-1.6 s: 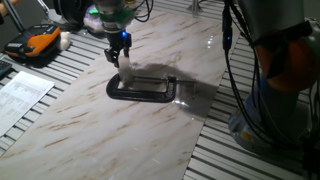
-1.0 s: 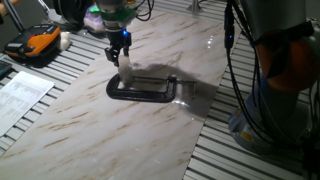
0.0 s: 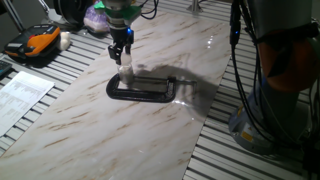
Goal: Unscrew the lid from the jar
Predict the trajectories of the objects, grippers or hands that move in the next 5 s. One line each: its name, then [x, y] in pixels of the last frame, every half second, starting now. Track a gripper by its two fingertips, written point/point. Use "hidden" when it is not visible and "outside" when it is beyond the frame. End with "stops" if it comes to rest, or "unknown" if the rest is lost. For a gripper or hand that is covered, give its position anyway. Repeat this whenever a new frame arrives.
translucent white jar lid: [126, 59] [129, 57] [132, 56] [135, 55] [139, 55] [141, 55] [143, 57] [143, 58] [143, 60] [142, 62] [142, 63]
gripper: [119, 63]/[127, 55] [121, 62]/[129, 53] [125, 60]/[132, 52] [130, 59]/[137, 51] [134, 59]/[140, 50] [137, 59]/[142, 51] [139, 60]/[143, 51] [140, 62]/[144, 54] [139, 64]/[143, 55] stops

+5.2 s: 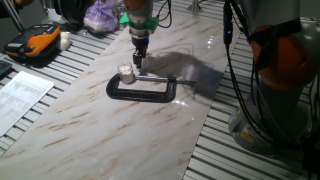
gripper: [139, 67]/[143, 59] [139, 67]/[143, 59] [138, 67]/[143, 60] [138, 68]/[144, 58] [137, 65]/[144, 54] [136, 61]/[142, 52] [136, 58]/[139, 53] [135, 55]/[135, 55] [132, 55]/[132, 55] [130, 56]/[130, 56] [129, 57]/[129, 57]

